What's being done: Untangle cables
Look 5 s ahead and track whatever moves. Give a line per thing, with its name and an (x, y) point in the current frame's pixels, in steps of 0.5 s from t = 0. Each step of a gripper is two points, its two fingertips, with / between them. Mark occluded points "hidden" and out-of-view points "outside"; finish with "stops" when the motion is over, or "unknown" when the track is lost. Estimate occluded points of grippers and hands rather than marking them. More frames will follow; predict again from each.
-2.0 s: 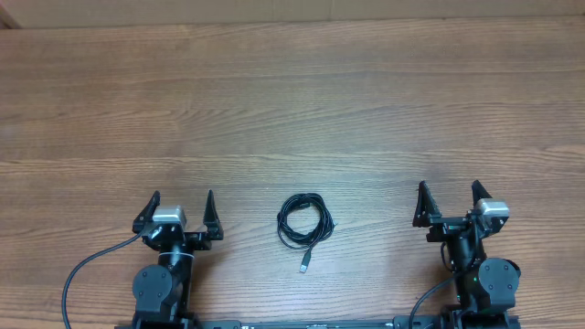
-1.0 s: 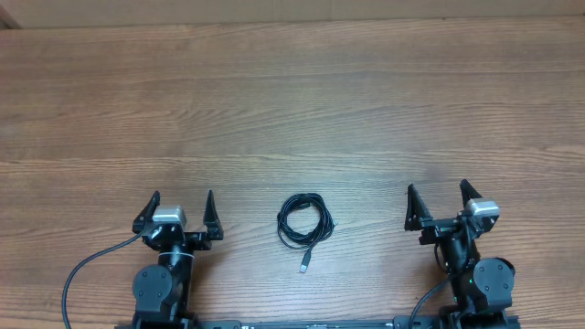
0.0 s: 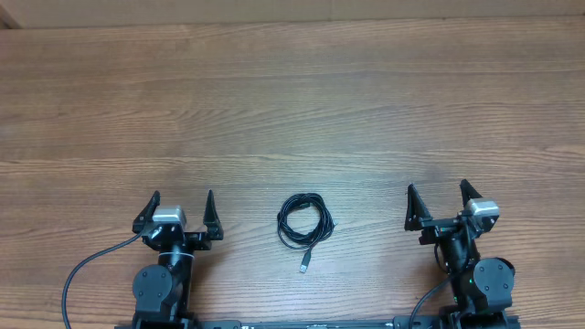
black coiled USB cable: (305, 223) (305, 223) (305, 223) (305, 223) (305, 223) (305, 223) (305, 223) (305, 223) (305, 223) (305, 223) (286, 194)
robot's left gripper: (160, 193)/(209, 192) (160, 193)/(209, 192) (160, 193)/(209, 192) (160, 193)/(209, 192) (170, 194)/(218, 197) (174, 179)/(225, 188) (240, 182)/(272, 200) (249, 214)/(278, 207) (257, 234)/(286, 225) (278, 232)/(286, 228) (266, 210)/(266, 210)

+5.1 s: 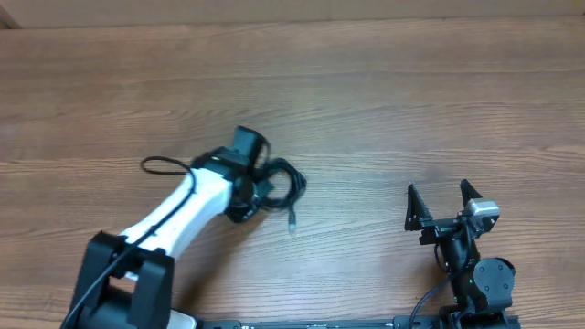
black coiled USB cable: (281, 186) (275, 182) (275, 183) (276, 182) (292, 177) (300, 175) (299, 179) (299, 185) (298, 192) (294, 195) (291, 185)
robot's left gripper: (259, 204)/(259, 204) (270, 203)/(293, 194) (250, 150)/(280, 172) (258, 157)/(271, 167) (265, 177)/(267, 176) (272, 188)/(293, 178) (268, 185)/(269, 185) (259, 167)/(260, 167) (265, 189)/(265, 189) (265, 194)/(265, 194) (258, 190)/(258, 190)
robot's right gripper: (413, 187)/(460, 182) (413, 187)/(460, 182) (413, 187)/(460, 182) (413, 187)/(460, 182) (413, 187)/(460, 182) (413, 187)/(460, 182) (413, 187)/(460, 182) (413, 187)/(460, 182) (413, 187)/(460, 182) (413, 187)/(460, 182) (389, 202)/(411, 193)

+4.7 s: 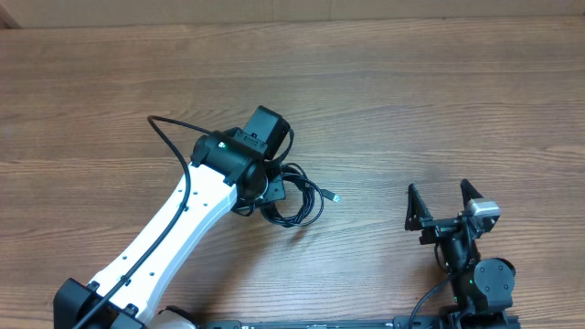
black coiled USB cable: (292, 196) (289, 178) (288, 167) (293, 162) (297, 163) (290, 176) (271, 173) (278, 187) (292, 196) stops
robot's left gripper: (262, 197)/(263, 196) (259, 172)/(259, 172) (257, 167)/(257, 167) (258, 158)/(259, 158) (264, 168)/(264, 167) (250, 175)/(250, 175) (221, 164)/(222, 164) (245, 174)/(245, 174) (268, 180)/(268, 180) stops
robot's right gripper: (413, 187)/(460, 181) (378, 217)/(385, 211) (384, 210)/(401, 219) (368, 197)/(377, 208) (306, 185)/(314, 188) (304, 198)/(304, 198) (311, 225)/(311, 225) (308, 221)/(327, 208) (317, 211)/(324, 206) (308, 217)/(308, 217) (313, 221)/(314, 221)

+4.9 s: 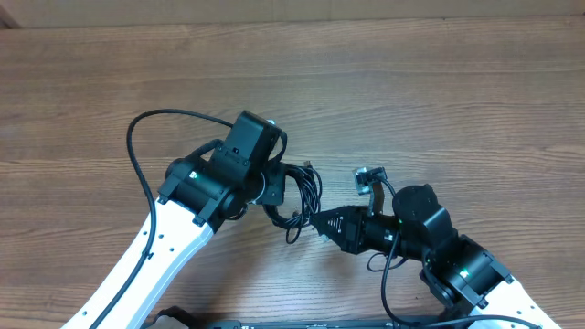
black coiled USB cable: (293, 197) (308, 195) (322, 194) (332, 198) (326, 187) (305, 200) (292, 210) (282, 218) (272, 225) stops
robot's left gripper: (268, 178)/(268, 178) (270, 177)/(270, 177) (300, 189)/(300, 189) (341, 192)/(341, 192) (319, 183)/(319, 183) (288, 178)/(293, 176) (241, 200)/(278, 174) (229, 221)/(259, 204) (224, 229)/(245, 210) (231, 230)/(248, 214) (230, 229)/(247, 212)
robot's right gripper: (314, 221)/(314, 221) (306, 214)/(306, 214) (311, 196)/(311, 196) (324, 191)/(339, 198) (332, 199)/(363, 211) (347, 205)/(374, 213) (348, 212)/(376, 221) (349, 215)/(378, 226) (353, 225)/(385, 237) stops

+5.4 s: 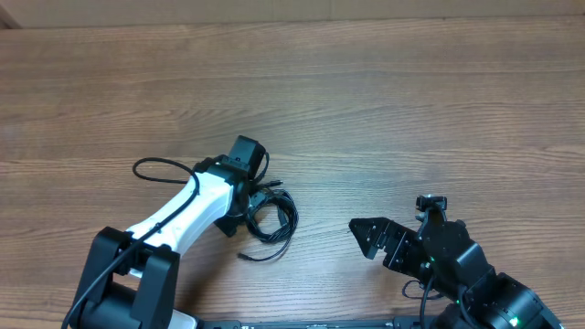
black coiled USB cable: (272, 218) (272, 215) (271, 212) (271, 209) (269, 207) (268, 205) (270, 205) (273, 207) (275, 221) stops
robot's left gripper: (233, 225)/(253, 205) (241, 213)/(259, 200) (235, 220)/(245, 211) (254, 209)/(280, 179) (211, 213)/(240, 189) (220, 218)/(240, 201) (230, 218)/(243, 208) (243, 213)/(244, 213) (249, 207)/(250, 207) (260, 197)/(260, 197) (259, 199)/(259, 199)
robot's right gripper: (353, 225)/(385, 237) (353, 226)/(385, 238) (356, 223)/(388, 236) (356, 223)/(388, 236) (359, 220)/(392, 234) (359, 220)/(392, 233) (359, 220)/(392, 233) (362, 225)/(396, 240) (364, 230)/(399, 245) (356, 229)/(387, 246) (356, 230)/(386, 248)

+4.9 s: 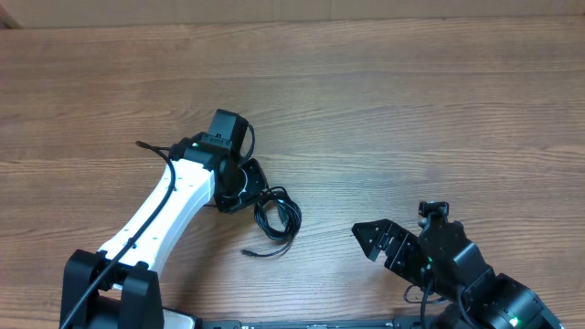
black coiled USB cable: (277, 218) (275, 226) (282, 228) (290, 229) (297, 231) (328, 211) (348, 196) (309, 219) (296, 227) (293, 237) (292, 239)
robot's left gripper: (260, 197)/(260, 197) (257, 206)/(257, 206) (263, 209)/(263, 209) (267, 220)/(267, 219) (285, 209)/(285, 209) (311, 189)/(311, 188) (329, 172)/(329, 172) (293, 196)/(294, 196) (283, 203)/(284, 203) (280, 215)/(281, 215) (278, 216)/(278, 216)
robot's right gripper: (356, 230)/(386, 247) (356, 230)/(386, 248) (356, 230)/(386, 248) (353, 223)/(382, 239) (348, 218)/(374, 235) (350, 222)/(376, 239) stops

